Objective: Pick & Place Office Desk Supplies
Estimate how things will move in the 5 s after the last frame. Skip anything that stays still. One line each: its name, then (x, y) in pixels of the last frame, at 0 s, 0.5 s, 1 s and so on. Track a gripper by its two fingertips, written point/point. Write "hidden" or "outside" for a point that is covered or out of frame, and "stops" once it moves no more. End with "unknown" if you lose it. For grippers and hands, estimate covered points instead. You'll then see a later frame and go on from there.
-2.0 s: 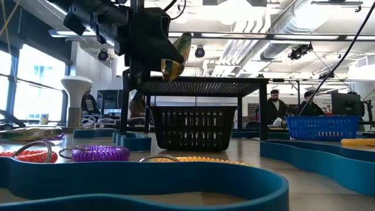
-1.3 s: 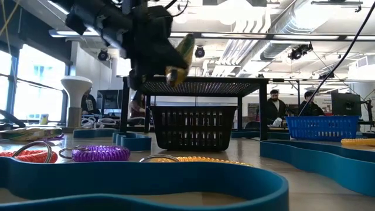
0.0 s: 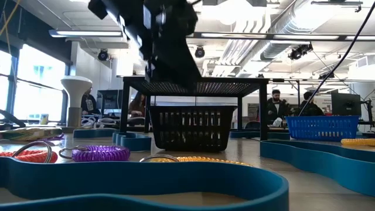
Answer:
teal rubber band: (132, 141) (132, 141) (132, 141) (132, 141) (132, 141) (132, 141) (132, 141) (132, 141) (124, 139) hidden hidden
robot's left gripper: (197, 83)/(202, 74) (124, 80)/(114, 70) (117, 105)/(100, 103) (128, 118)/(112, 121) (127, 121)/(111, 124) (130, 121)/(114, 125) (132, 130)/(117, 134) (125, 145)/(111, 149) (108, 124)/(107, 124) (96, 9)/(96, 9) outside

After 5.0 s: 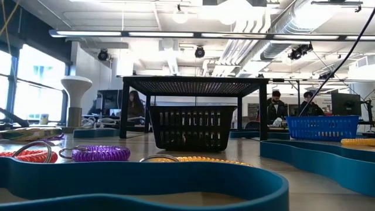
teal rubber band: hidden hidden hidden (142, 14) (151, 10) (180, 34) (227, 42) (271, 28) hidden hidden hidden

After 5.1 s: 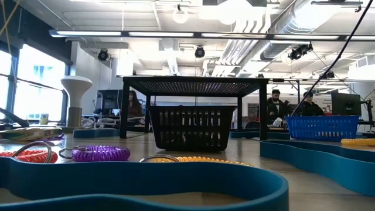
yellow coil keychain: (359, 142) (359, 142) (359, 142) (359, 142) (359, 142) (359, 142) (359, 142) (359, 142) (359, 142) (355, 142) (351, 141)
robot's right gripper: outside outside outside outside outside (373, 15)/(354, 38) (311, 63)/(314, 70) (334, 109)/(347, 106) (356, 133)/(367, 124) (366, 152)/outside (365, 148)/(366, 147)

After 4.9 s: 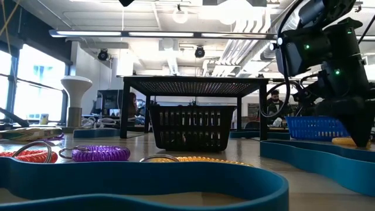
yellow coil keychain: (351, 142) (350, 139) (336, 104) (311, 68) (312, 78) (319, 101) hidden hidden hidden hidden hidden
robot's right gripper: (364, 149)/(366, 147) (364, 137)/(364, 137) (348, 99)/(348, 99) (322, 59)/(323, 58) (328, 82)/(329, 82) (328, 107)/(328, 107) (326, 109)/(327, 108) (320, 109)/(329, 107) (303, 80)/(312, 81) outside/(323, 20) outside

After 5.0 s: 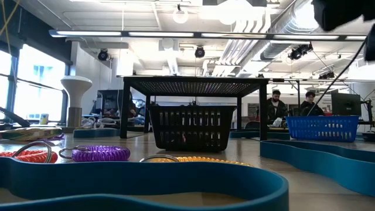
robot's right gripper: outside outside (366, 108)/(365, 116) (363, 111)/(363, 117) (360, 111)/(362, 118) outside outside outside/(368, 116) outside outside outside

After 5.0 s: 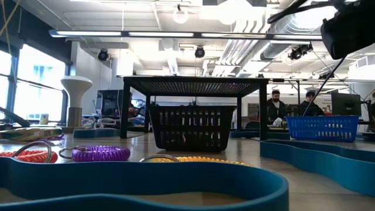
white and yellow box: hidden hidden hidden hidden hidden (339, 50) (294, 60) (220, 75) (192, 84) (185, 111) (186, 121)
robot's right gripper: outside outside outside outside outside outside outside/(229, 14) (189, 60)/(193, 66) (187, 85)/(191, 88) (197, 90)/(202, 93) (194, 45)/(199, 56)

